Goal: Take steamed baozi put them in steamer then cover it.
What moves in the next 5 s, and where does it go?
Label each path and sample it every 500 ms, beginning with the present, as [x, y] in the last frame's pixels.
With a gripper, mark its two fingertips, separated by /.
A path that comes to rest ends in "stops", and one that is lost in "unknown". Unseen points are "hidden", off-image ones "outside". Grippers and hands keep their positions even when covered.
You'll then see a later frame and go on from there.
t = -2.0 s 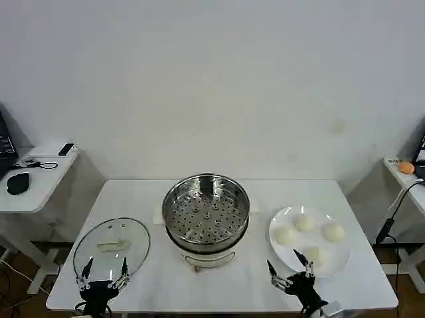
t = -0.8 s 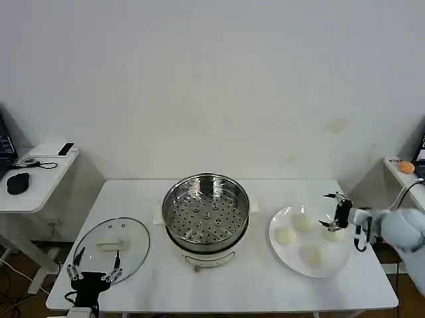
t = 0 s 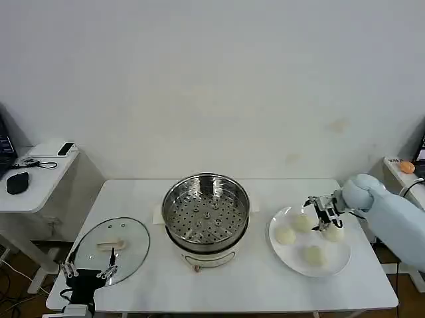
white baozi: [304, 222] [303, 222] [303, 221] [303, 210] [281, 174] [234, 157] [205, 176] [203, 189] [202, 193] stops
robot's left gripper: [84, 243]/[114, 245] [82, 245]/[112, 247] [81, 243]/[111, 246] [80, 242]/[111, 245] [75, 242]/[106, 244] [73, 243]/[104, 245] [69, 246]/[100, 248] [70, 248]/[101, 249] [71, 249]/[101, 250] [73, 248]/[103, 250] [74, 244]/[104, 246]
robot's right gripper: [307, 231]/[300, 212] [305, 233]/[298, 215] [307, 232]/[301, 219] [303, 213]/[297, 199] [271, 171]/[265, 156] [220, 171]/[210, 157] [210, 190]/[195, 181] [210, 201]/[195, 195] [213, 201]/[196, 196] [212, 195]/[192, 188] [240, 178]/[222, 163]

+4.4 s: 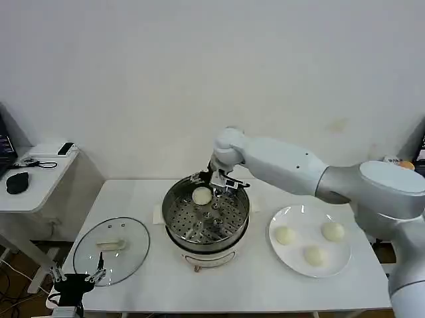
white baozi: [285, 235] [285, 235] [285, 235] [285, 235] [285, 235] [285, 235] [284, 235] [289, 217] [273, 188] [227, 182] [187, 198]
robot's left gripper: [72, 248]/[102, 249] [74, 245]/[104, 247] [79, 239]/[108, 242] [76, 238]/[106, 241] [77, 241]/[106, 244] [75, 241]/[105, 244] [74, 241]/[103, 244] [73, 240]/[103, 243] [71, 233]/[102, 237] [65, 232]/[97, 235] [60, 234]/[93, 236]
robot's right gripper: [213, 198]/[193, 191] [230, 180]/[211, 167] [283, 197]/[268, 178] [300, 236]/[288, 216] [294, 247]/[286, 226] [287, 248]/[280, 228] [285, 246]/[280, 229] [290, 232]/[286, 216] [271, 192]/[268, 174] [210, 190]/[208, 172] [181, 216]/[179, 197]

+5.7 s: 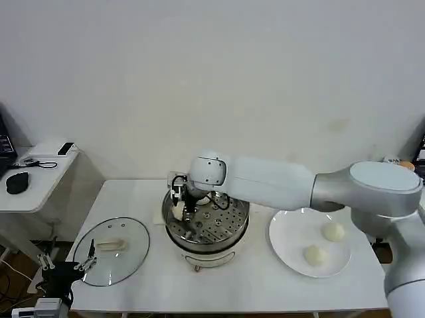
white baozi: [315, 256] [315, 256] [315, 256] [315, 256] [315, 256] [315, 256] [316, 256] [317, 254] [315, 240] [297, 205] [258, 185]
robot's left gripper: [61, 234]/[93, 236] [63, 233]/[95, 235] [72, 230]/[104, 233] [84, 233]/[115, 236] [83, 234]/[113, 238] [80, 237]/[110, 240] [81, 236]/[111, 240] [81, 236]/[111, 240] [80, 236]/[110, 239] [81, 233]/[112, 237] [76, 233]/[107, 237]
robot's right gripper: [179, 224]/[179, 202] [187, 211]/[185, 189] [244, 201]/[239, 178] [302, 232]/[295, 210] [323, 258]/[315, 235] [320, 268]/[312, 245] [320, 270]/[313, 249] [317, 267]/[312, 250] [317, 254]/[312, 237] [298, 208]/[295, 192] [246, 186]/[240, 169]

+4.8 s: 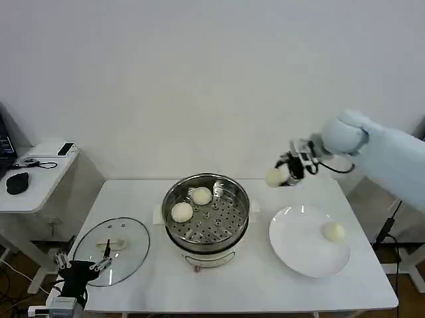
white baozi: [276, 177] [231, 198] [204, 216] [208, 230] stops
robot's left gripper: [79, 234]/[109, 237] [71, 235]/[102, 238] [65, 238]/[97, 240] [64, 239]/[96, 240] [64, 238]/[96, 240] [69, 236]/[100, 238] [77, 231]/[108, 234] [83, 232]/[113, 236] [84, 234]/[114, 238] [80, 236]/[110, 239] [80, 236]/[110, 240]
robot's right gripper: [270, 186]/[266, 169] [218, 204]/[208, 188] [210, 229]/[197, 216] [215, 240]/[200, 229] [215, 237]/[196, 223] [221, 207]/[206, 189] [272, 198]/[262, 178] [320, 221]/[312, 201] [336, 239]/[328, 218] [337, 243]/[330, 223] [336, 244]/[329, 224]

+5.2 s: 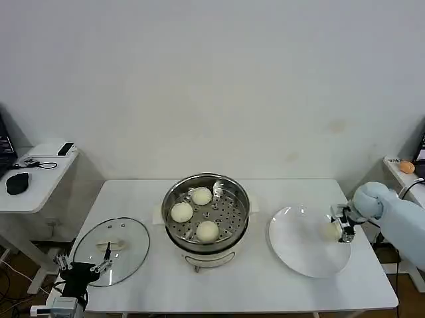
white baozi: [333, 231] [333, 231] [322, 211] [296, 196] [251, 190] [223, 190] [222, 198] [222, 207] stops
robot's left gripper: [80, 236]/[110, 240] [79, 236]/[110, 239] [80, 234]/[110, 237] [80, 232]/[110, 235] [77, 231]/[107, 234] [73, 233]/[104, 236] [75, 233]/[105, 236] [75, 233]/[105, 236] [77, 233]/[107, 235] [74, 234]/[104, 238] [81, 243]/[105, 253]
robot's right gripper: [336, 244]/[330, 225] [336, 242]/[331, 227] [331, 229]/[326, 214] [292, 192]/[289, 175] [239, 188]/[237, 170] [221, 206]/[221, 189] [219, 216]/[219, 199] [221, 212]/[221, 191] [216, 197]/[220, 175] [214, 183]/[229, 163] [270, 190]/[294, 180]

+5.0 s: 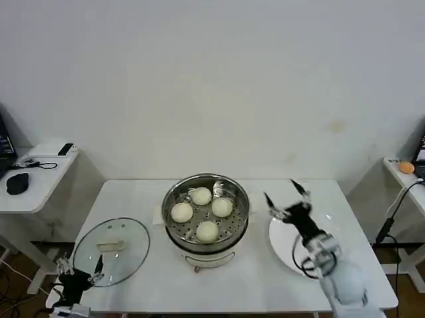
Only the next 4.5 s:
glass lid with cream handle: [112, 251] [112, 251] [112, 251] [111, 251] [111, 250] [109, 243] [107, 229] [105, 214] [123, 205] [156, 201]
robot's left gripper: [81, 243]/[105, 253] [91, 243]/[104, 258] [99, 233]/[107, 249] [103, 227]/[110, 242] [110, 227]/[110, 227] [108, 226]/[108, 226] [103, 216]/[103, 216] [96, 192]/[96, 192] [121, 178]/[121, 178] [155, 176]/[155, 176]
robot's right gripper: [270, 190]/[294, 180] [314, 213]/[341, 209] [327, 228]/[355, 225] [329, 234]/[358, 232] [329, 239]/[358, 237] [327, 239]/[356, 237] [322, 239]/[351, 236] [314, 238]/[342, 234] [307, 239]/[334, 234] [299, 242]/[325, 237]

